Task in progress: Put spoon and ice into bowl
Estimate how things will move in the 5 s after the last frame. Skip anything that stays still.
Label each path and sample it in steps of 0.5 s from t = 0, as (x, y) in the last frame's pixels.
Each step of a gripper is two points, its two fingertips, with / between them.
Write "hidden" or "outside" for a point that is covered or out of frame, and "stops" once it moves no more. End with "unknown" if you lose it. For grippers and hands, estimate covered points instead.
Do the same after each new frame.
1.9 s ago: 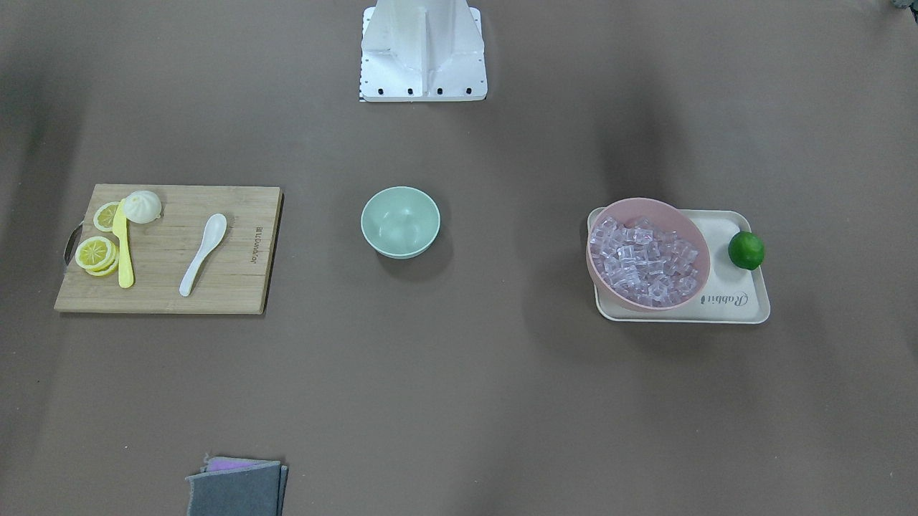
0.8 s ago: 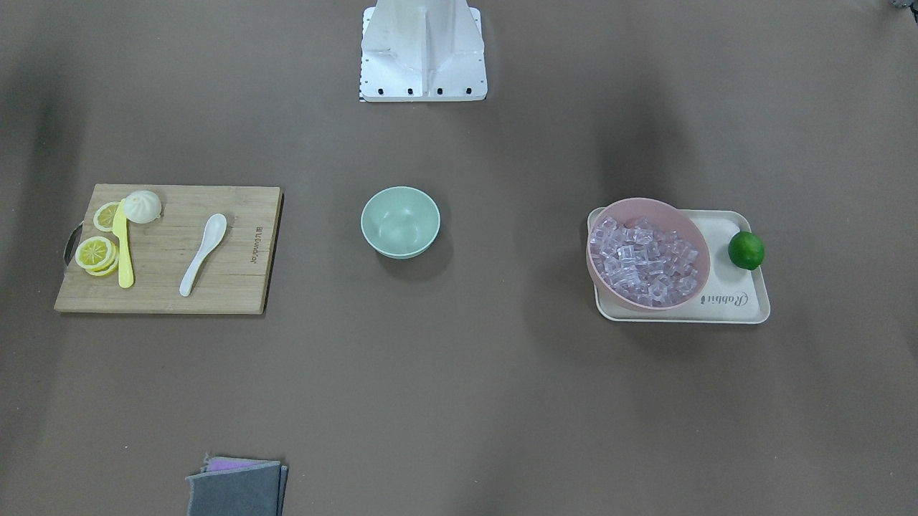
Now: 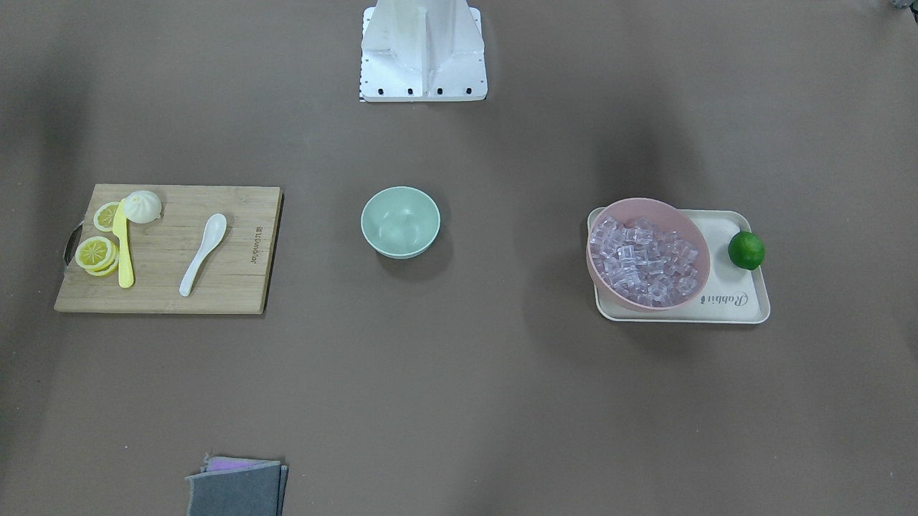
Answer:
robot's left gripper: outside outside outside (818, 244)/(763, 221) (713, 257)/(661, 240) (675, 264)/(634, 253) (677, 271)/(640, 262) (674, 273)/(643, 266) (674, 274)/(644, 267) (668, 274)/(652, 270) (662, 265)/(646, 261)

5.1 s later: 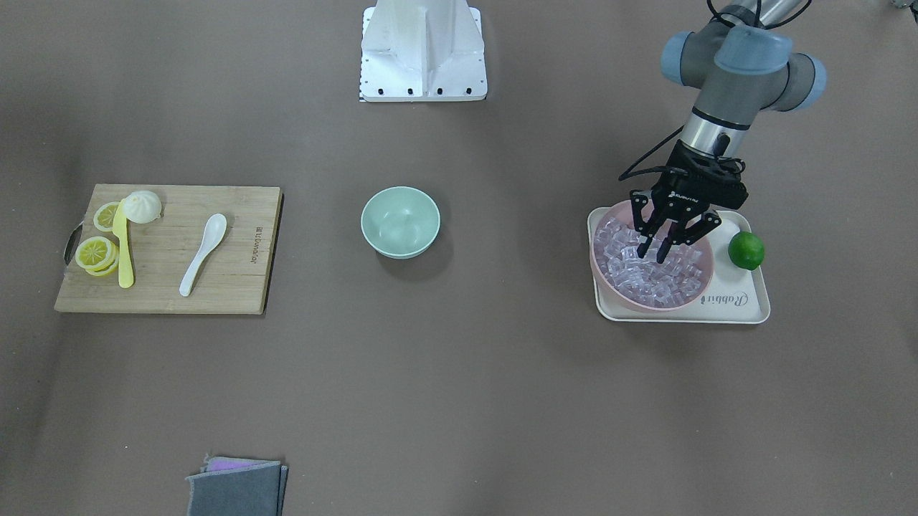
clear ice cube: (650, 255) (573, 237) (497, 219) (421, 201) (405, 221) (404, 229) (406, 234) stops
robot's left gripper: (657, 261)/(642, 257) (604, 240)/(590, 235) (485, 219)/(471, 214) (422, 208)/(408, 203) (416, 209)/(401, 203) (438, 200)/(390, 180) (556, 204)/(498, 189) (853, 228)/(780, 213) outside outside outside
robot's right gripper: outside outside outside outside outside outside (49, 201)/outside (152, 221)/(94, 220) (204, 248)/(152, 243) (214, 261)/(177, 254) (213, 261)/(188, 256)

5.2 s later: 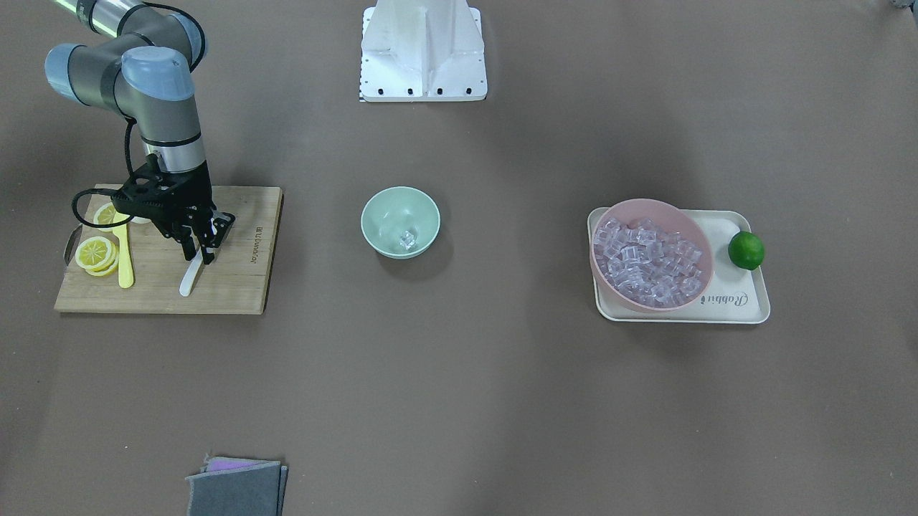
white spoon: (205, 249) (240, 246) (274, 242) (312, 237) (361, 229) (385, 230) stops
robot's right gripper: (209, 262)/(192, 259) (209, 262)/(198, 260) (252, 262)/(243, 260) (326, 239)/(317, 235) (380, 235)/(372, 230) (384, 242)/(367, 233) (385, 243)/(336, 224) (314, 256)/(254, 243) (128, 240)/(52, 244) outside outside

